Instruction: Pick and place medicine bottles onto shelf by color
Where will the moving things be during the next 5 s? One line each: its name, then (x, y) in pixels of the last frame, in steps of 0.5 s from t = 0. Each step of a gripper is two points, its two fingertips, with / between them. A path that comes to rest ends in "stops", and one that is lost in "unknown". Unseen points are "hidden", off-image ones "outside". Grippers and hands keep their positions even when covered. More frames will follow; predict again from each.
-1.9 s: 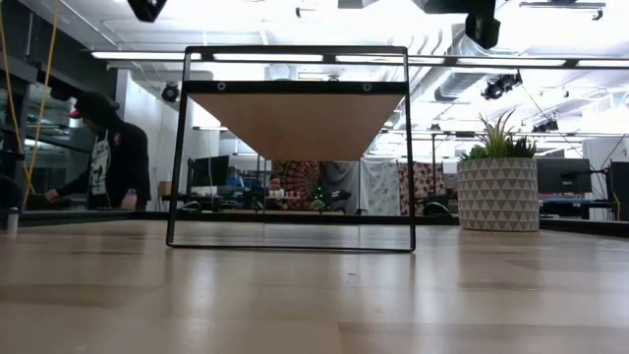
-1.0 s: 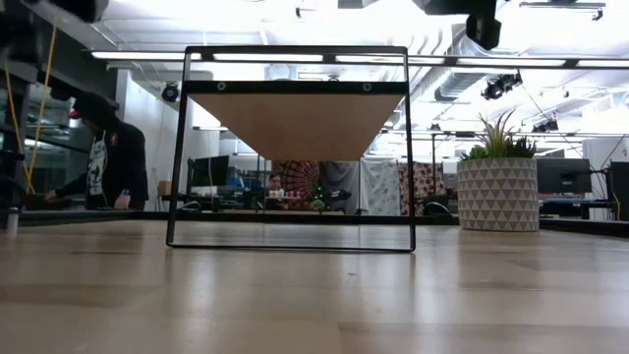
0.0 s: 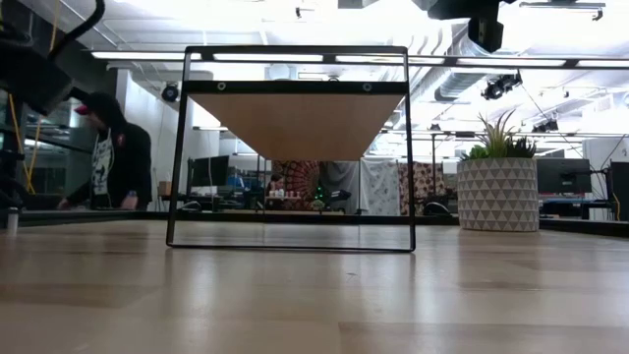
white medicine bottle: hidden hidden hidden (77, 38) (202, 38) (259, 83) hidden hidden hidden hidden hidden
robot's left gripper: outside outside outside (82, 7)/outside (231, 27)/(237, 15) (267, 85)/(275, 79) (272, 96)/(278, 91) (274, 97)/(280, 93) (276, 98)/(283, 93) (309, 44)/(319, 33) outside

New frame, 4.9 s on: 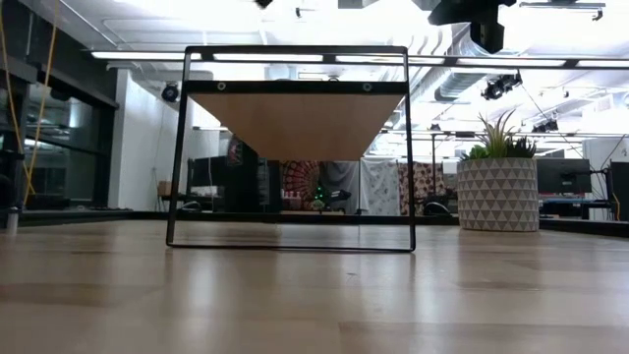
robot's left gripper: outside (265, 68)/(265, 68) (279, 105)/(279, 105) (280, 102)/(280, 102) outside outside outside outside stops
robot's right gripper: (429, 22)/(429, 22) (429, 22)/(429, 22) (427, 26)/(427, 26) (427, 26)/(427, 26) (428, 23)/(428, 24) (430, 19)/(430, 19) (480, 17)/(483, 31) outside outside outside outside

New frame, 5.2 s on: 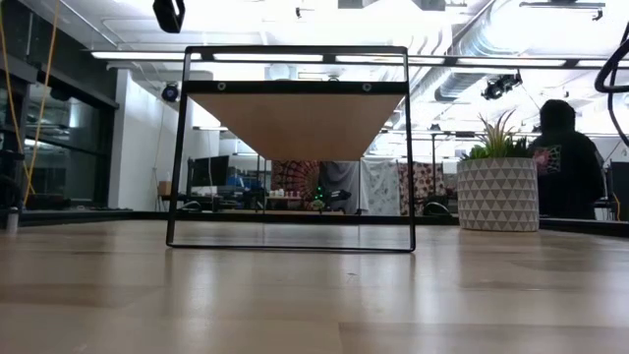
white medicine bottle: hidden hidden hidden hidden hidden (333, 44) (331, 58) (329, 75) (329, 79) stops
robot's left gripper: outside outside outside outside outside outside (290, 10)/(290, 10) (311, 37)/(311, 37) (320, 66)/(320, 66) (315, 65)/(315, 65) (323, 80)/(323, 80)
robot's right gripper: outside outside outside outside outside (340, 24)/(349, 38) (341, 39)/(349, 51) (329, 64)/(337, 75) (328, 71)/(337, 81) (325, 69)/(334, 80) (320, 68)/(328, 79)

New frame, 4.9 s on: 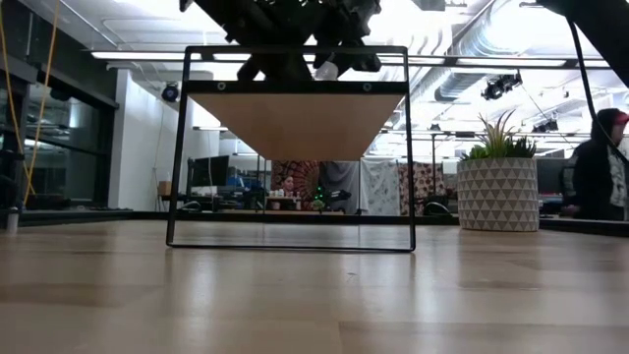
white medicine bottle: (324, 78) (328, 79) (311, 76) hidden hidden hidden hidden hidden hidden hidden hidden
robot's left gripper: (320, 74)/(320, 74) (319, 79)/(319, 79) outside outside outside outside outside outside outside outside outside
robot's right gripper: (320, 68)/(328, 78) (325, 76)/(332, 84) (304, 67)/(309, 75) (293, 95)/(300, 101) (290, 94)/(298, 100) (296, 98)/(305, 103) (296, 98)/(305, 103) (293, 106)/(303, 111) (289, 105)/(310, 115) (313, 79)/(332, 93) (381, 1)/(389, 46)

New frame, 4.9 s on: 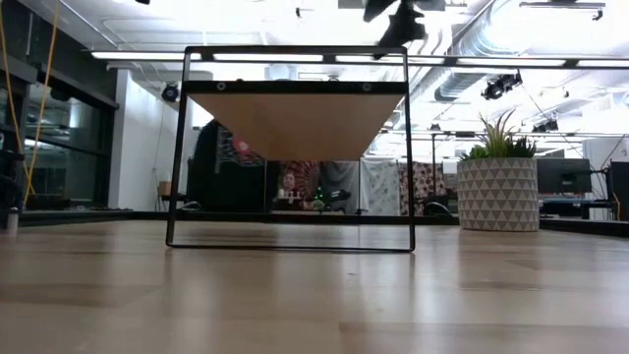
robot's right gripper: (366, 26)/(375, 58) outside outside outside outside outside/(415, 14) outside/(415, 14) outside/(415, 14) outside/(414, 17) outside/(414, 21) outside/(415, 22)

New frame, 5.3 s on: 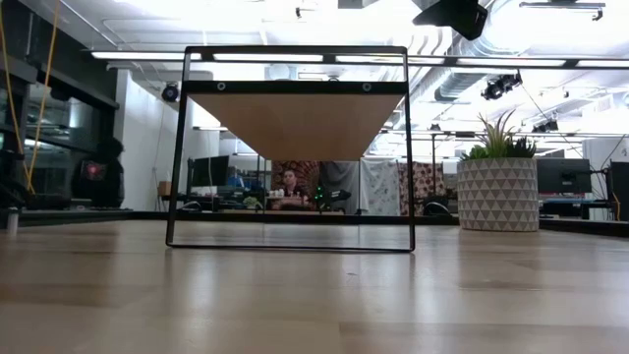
amber pill bottle: hidden hidden (2, 164) (6, 173) (13, 188) (21, 203) stops
robot's left gripper: outside outside outside (20, 170)/(23, 168) (30, 173)/(31, 171) (48, 157)/(48, 146) (48, 93)/(43, 73) (24, 118)/(24, 118) (30, 122)/(30, 122) (27, 125)/(27, 125) (23, 133)/(23, 133)

